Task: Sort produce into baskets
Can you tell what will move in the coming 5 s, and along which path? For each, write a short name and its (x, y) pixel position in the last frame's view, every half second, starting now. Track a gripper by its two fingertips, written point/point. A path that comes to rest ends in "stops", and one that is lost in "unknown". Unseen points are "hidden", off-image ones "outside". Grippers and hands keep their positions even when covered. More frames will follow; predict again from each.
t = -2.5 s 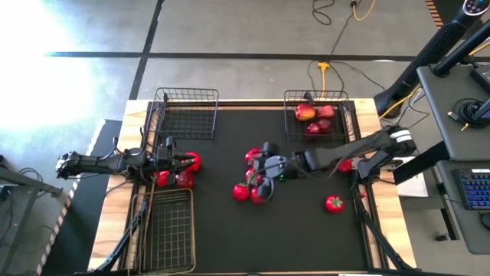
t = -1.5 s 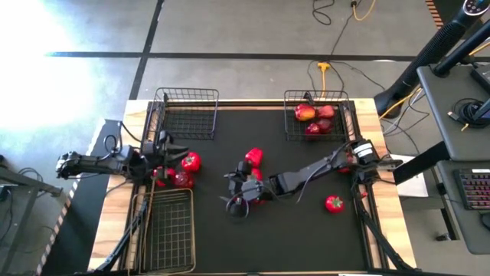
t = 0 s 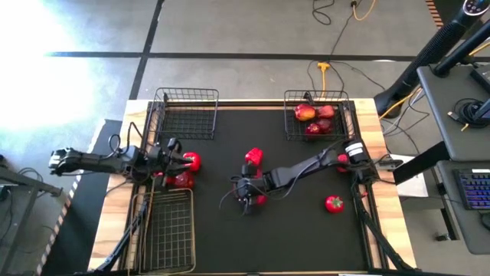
red tomato: hidden hidden (224, 189) (227, 171) (231, 147) (224, 163) (224, 166) (225, 165) (226, 165) (227, 164) (217, 160)
left gripper: (194, 160)/(190, 169) (187, 175)/(183, 184) (181, 190)/(175, 199) (190, 188)/(185, 196) (203, 182)/(200, 189) (208, 176)/(205, 179) (215, 171)/(212, 181) (222, 162)/(221, 178) (230, 156)/(229, 175) (234, 156)/(232, 172) (222, 153)/(223, 167)
right gripper: (232, 182)/(232, 200) (227, 182)/(227, 199) (222, 182)/(222, 197) (224, 163)/(224, 178) (229, 140)/(228, 155) (220, 156)/(220, 170) (220, 156)/(220, 175) (232, 167)/(231, 185) (244, 176)/(241, 194) (253, 177)/(248, 195) (253, 178)/(248, 196)

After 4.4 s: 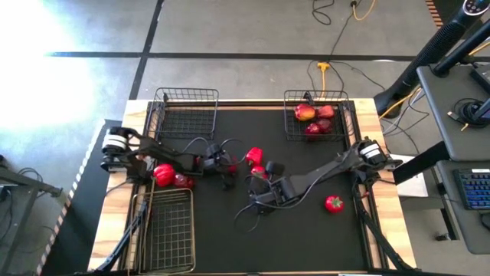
red tomato: (229, 165) (219, 161) hidden (174, 102) (176, 105) (177, 107) (177, 107) (176, 107) (178, 107) (180, 106) (182, 108)
left gripper: (237, 157)/(234, 173) (225, 153)/(225, 168) (200, 125)/(206, 135) (175, 103)/(187, 109) (170, 104)/(184, 109) (170, 106)/(185, 111) (170, 106)/(184, 111) (170, 106)/(184, 110) (171, 105)/(186, 110) (173, 104)/(188, 109) (172, 104)/(190, 109)
right gripper: (253, 177)/(248, 195) (253, 178)/(248, 196) (238, 176)/(234, 197) (228, 175)/(224, 197) (229, 172)/(225, 195) stops

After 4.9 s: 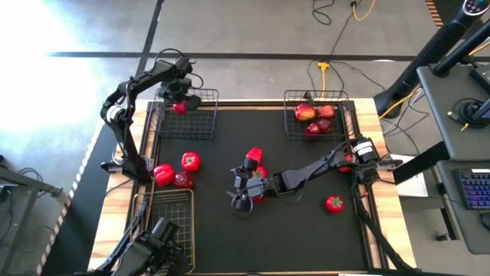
red tomato: (259, 174) (259, 174) (259, 174) hidden hidden (259, 174) (259, 174) (259, 173) (261, 172) (248, 154) (210, 116)
left gripper: (172, 104)/(189, 109) (169, 102)/(192, 108) (168, 98)/(193, 104) (205, 109)/(216, 125) (231, 138)/(235, 156) (250, 162)/(250, 181) (257, 162)/(256, 182) (264, 162)/(261, 183) (265, 164)/(263, 180) (250, 146)/(251, 162) (209, 109)/(216, 122)
right gripper: (230, 169)/(226, 192) (231, 169)/(226, 192) (234, 168)/(230, 190) (254, 161)/(246, 180) (274, 151)/(260, 167) (286, 145)/(269, 159) stops

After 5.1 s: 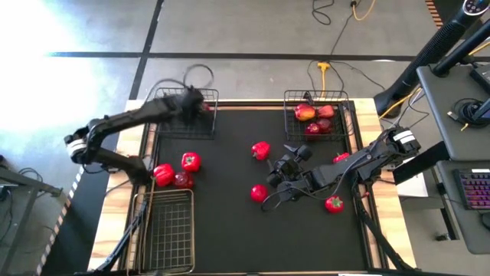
red tomato: (203, 108) hidden (188, 108) (183, 103) (182, 102) (183, 101) hidden (183, 101) stops
left gripper: (201, 101)/(209, 113) (185, 103)/(198, 112) (182, 104)/(195, 111) (176, 101)/(190, 107) (173, 100)/(191, 106) (173, 96)/(193, 103) (207, 105)/(219, 119) (237, 143)/(240, 162) (245, 175)/(237, 195) (247, 190)/(235, 209) (256, 189)/(248, 208)
right gripper: (284, 145)/(268, 159) (284, 145)/(268, 159) (284, 144)/(268, 159) (285, 144)/(268, 159) (285, 144)/(269, 159) (285, 144)/(269, 159) (285, 144)/(269, 159) (283, 154)/(267, 170) (279, 173)/(264, 191) (275, 183)/(262, 202) (277, 184)/(266, 205)

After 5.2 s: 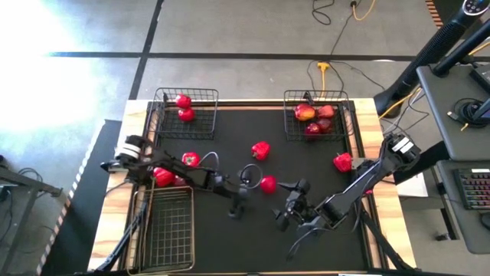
red tomato: (268, 184) (293, 163) hidden hidden hidden (285, 167) (269, 173) hidden hidden (243, 189) (238, 176)
left gripper: (260, 186)/(254, 205) (267, 175)/(264, 194) (268, 173)/(266, 192) (266, 176)/(263, 194) (263, 179)/(258, 197) (259, 181)/(253, 199) (252, 180)/(247, 199) (245, 179)/(241, 198) (247, 181)/(242, 199) (250, 182)/(245, 199) (241, 169)/(237, 184)
right gripper: (278, 183)/(269, 207) (292, 170)/(280, 182) (297, 153)/(286, 167) (297, 152)/(288, 167) (297, 154)/(289, 169) (286, 160)/(280, 174) (264, 169)/(258, 184) (249, 177)/(244, 193) (243, 180)/(238, 197) (248, 184)/(243, 202) (257, 191)/(251, 210)

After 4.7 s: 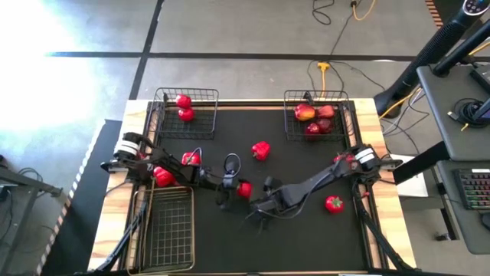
red tomato: (186, 113) (186, 113) (186, 114) (185, 115) (186, 116) (185, 124) (184, 128) (184, 127) hidden (184, 126) (184, 126)
red tomato: (183, 101) (183, 101) (183, 101) (184, 101) (184, 102) (184, 103) (185, 107) (187, 111) stops
red tomato: (243, 189) (234, 167) (210, 146) (186, 124) (177, 117) (175, 120) stops
left gripper: (249, 182)/(244, 198) (237, 160)/(233, 176) (209, 141)/(213, 152) (182, 121)/(193, 128) (171, 114)/(185, 120) (168, 114)/(188, 120) (169, 112)/(188, 122) (174, 110)/(186, 124) (195, 131)/(201, 151) (220, 152)/(220, 172) (222, 165)/(220, 184)
right gripper: (253, 188)/(248, 207) (260, 193)/(253, 212) (260, 192)/(252, 211) (259, 191)/(250, 210) (258, 189)/(249, 207) (257, 187)/(248, 206) (256, 185)/(247, 205) (254, 184)/(245, 204) (258, 178)/(249, 198) (285, 186)/(277, 204) (309, 196)/(301, 213)

